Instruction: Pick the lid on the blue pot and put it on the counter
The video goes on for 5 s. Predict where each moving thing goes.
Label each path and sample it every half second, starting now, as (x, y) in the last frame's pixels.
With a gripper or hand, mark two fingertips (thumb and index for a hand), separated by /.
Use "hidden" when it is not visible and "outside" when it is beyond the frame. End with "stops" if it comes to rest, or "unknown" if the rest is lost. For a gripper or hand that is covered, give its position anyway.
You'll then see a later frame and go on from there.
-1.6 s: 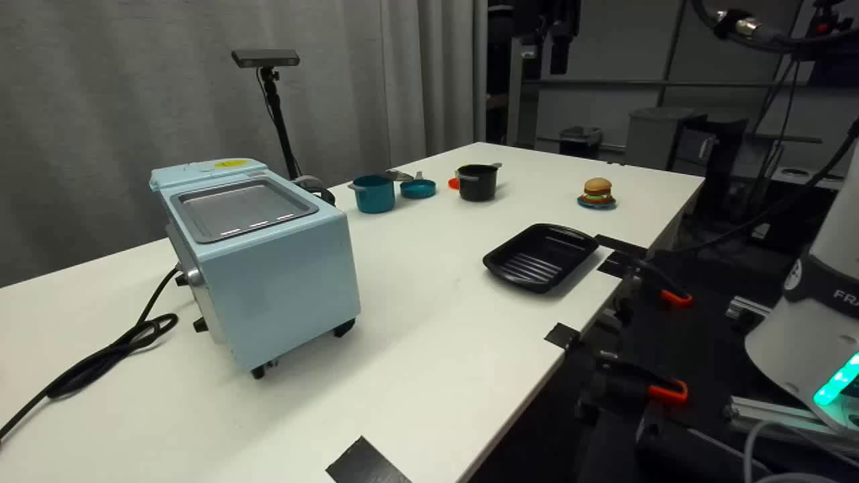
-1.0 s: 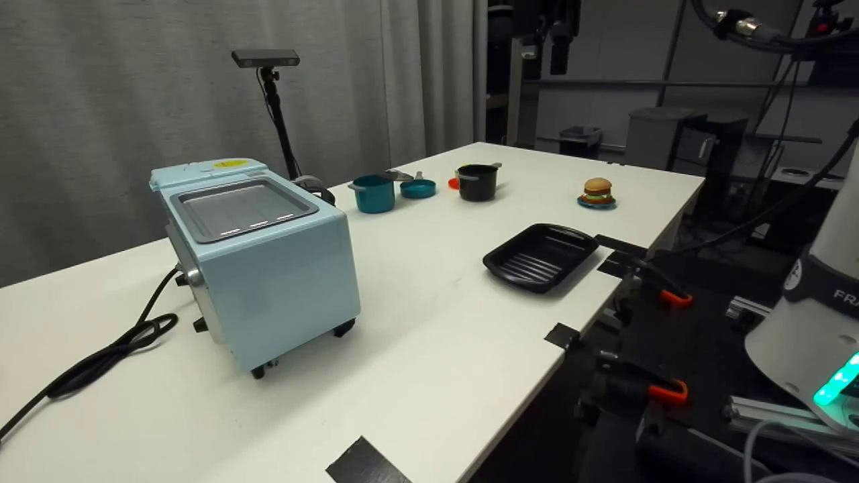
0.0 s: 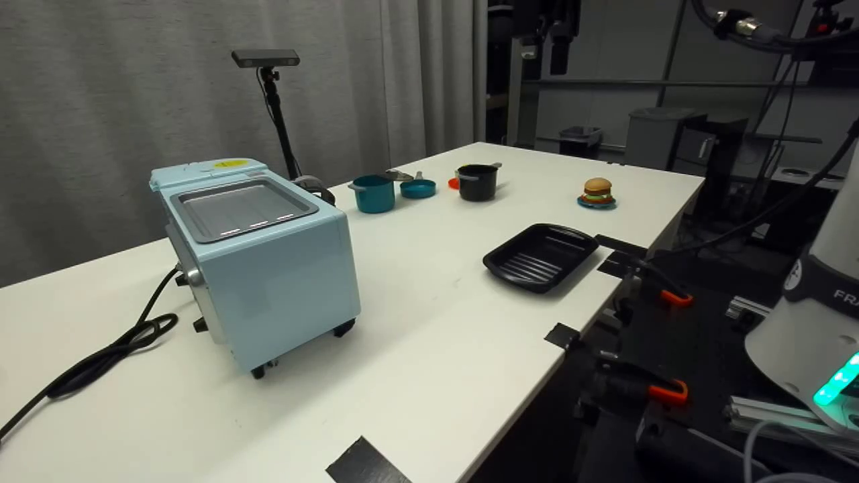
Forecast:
gripper: (556, 72)/(532, 78) (556, 72)/(532, 78) (554, 72)/(529, 78) (527, 69)/(498, 74) (491, 67)/(458, 71) (471, 59)/(437, 63) (463, 59)/(430, 63) (462, 62)/(428, 66) (453, 60)/(421, 64) (435, 86)/(405, 92) (425, 108)/(394, 112)

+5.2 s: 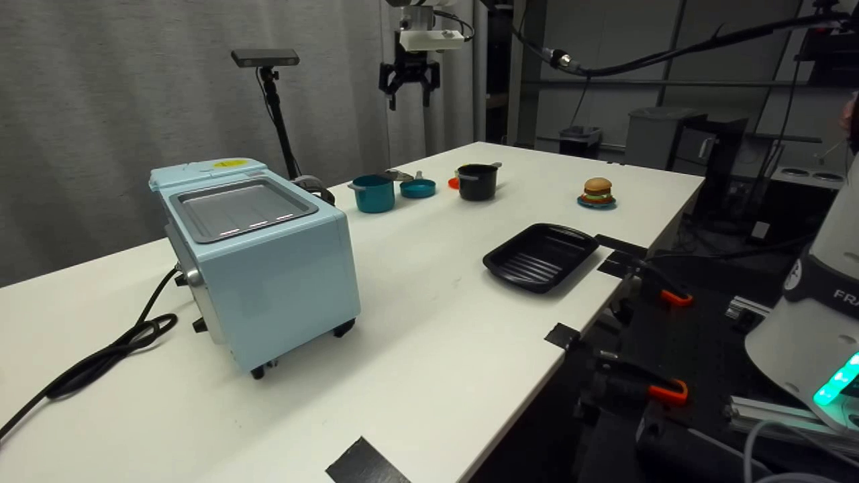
human hand: (854, 98)/(843, 110) outside (835, 85)/(820, 91) (820, 85)/(800, 89) (823, 85)/(805, 91) (832, 87)/(817, 94) (831, 87)/(814, 95) (821, 86)/(802, 95) (818, 85)/(802, 94) (813, 86)/(796, 95) (807, 87)/(790, 96)
gripper: (426, 106)/(395, 109) (425, 106)/(394, 109) (426, 119)/(398, 125) (433, 121)/(410, 127) (434, 129)/(410, 136) (433, 129)/(410, 136) (426, 136)/(402, 141) (416, 173)/(393, 181) (413, 168)/(390, 175) (401, 167)/(378, 174) (391, 170)/(367, 177)

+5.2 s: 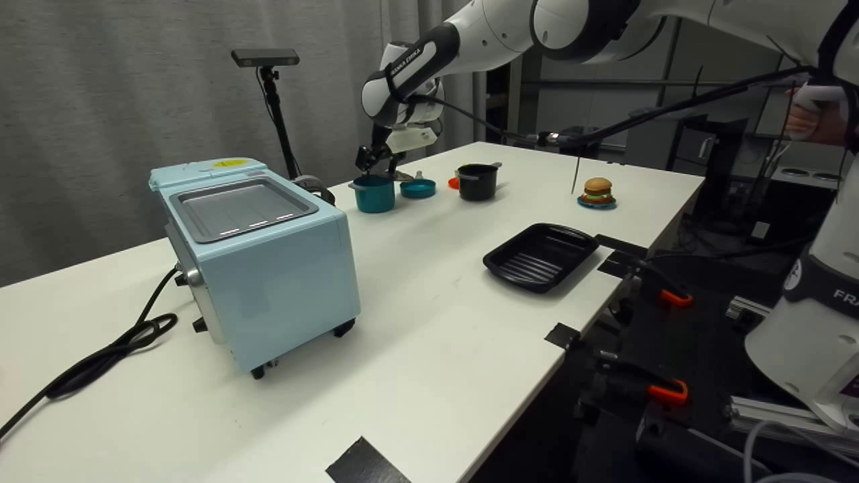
round gray pot lid: (399, 174) (399, 174) (400, 176) (399, 178) (399, 180) (404, 189) (410, 199) (416, 209) stops
human hand: (805, 87)/(788, 97) (808, 88)/(791, 98) (807, 87)/(791, 95) (815, 88)/(800, 97) (823, 88)/(809, 98) outside outside outside outside outside outside
gripper: (390, 172)/(366, 179) (390, 174)/(368, 180) (385, 179)/(376, 181) (380, 180)/(379, 180) (380, 171)/(379, 172) (403, 166)/(402, 167) (422, 163)/(421, 163) (434, 148)/(421, 154) (445, 118)/(422, 128) (454, 102)/(430, 110) (463, 94)/(440, 102)

